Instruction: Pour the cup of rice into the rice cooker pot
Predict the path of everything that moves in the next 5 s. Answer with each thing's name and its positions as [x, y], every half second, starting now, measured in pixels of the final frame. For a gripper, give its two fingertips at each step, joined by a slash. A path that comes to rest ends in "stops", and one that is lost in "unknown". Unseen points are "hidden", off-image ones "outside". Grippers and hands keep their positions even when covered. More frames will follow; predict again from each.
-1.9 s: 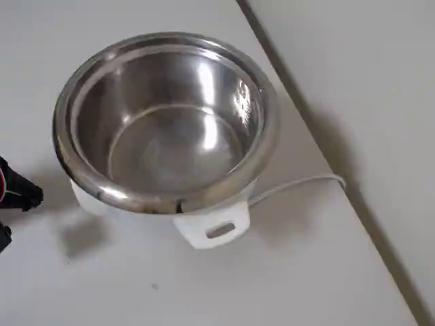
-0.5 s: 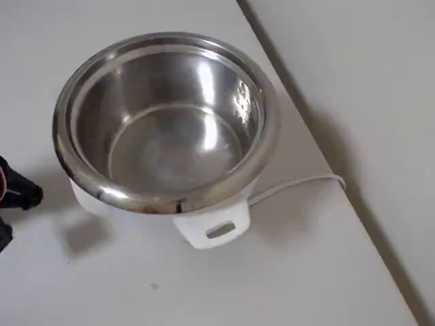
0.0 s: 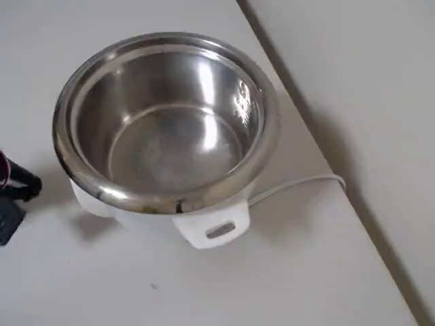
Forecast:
clear plastic cup: hidden hidden hidden hidden hidden hidden [95, 83] [88, 32] [102, 14] [133, 26] [146, 30]
black robot gripper: [35, 193]/[40, 183] [30, 154]/[20, 134] [61, 147]/[45, 122] [85, 143]/[66, 115] [105, 142]/[86, 113] [110, 127]/[91, 102] [111, 109]/[93, 88] [111, 47]/[87, 29] [120, 29]/[95, 0] [134, 48]/[114, 0] [146, 41]/[138, 1]

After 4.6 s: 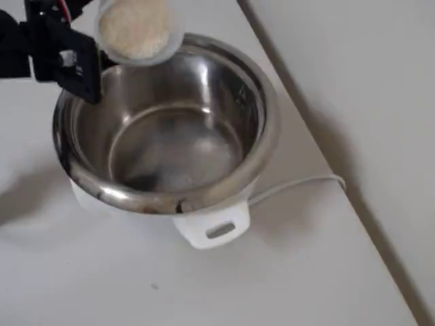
clear plastic cup: [139, 29] [148, 30] [157, 31] [164, 33] hidden hidden [61, 36] [79, 85] hidden hidden hidden
black robot gripper: [137, 52]/[118, 0] [148, 38]/[143, 1] [158, 24]/[167, 2] [167, 14]/[187, 3] outside outside [69, 56]/[54, 31] [93, 102]/[77, 81] [105, 111]/[88, 86] [117, 119]/[99, 92] [90, 101]/[66, 72]

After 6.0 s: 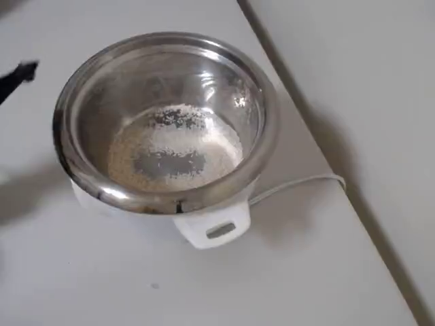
black robot gripper: [36, 65]/[0, 33] [36, 119]/[15, 96] [37, 173]/[30, 160] [37, 205]/[39, 198] stops

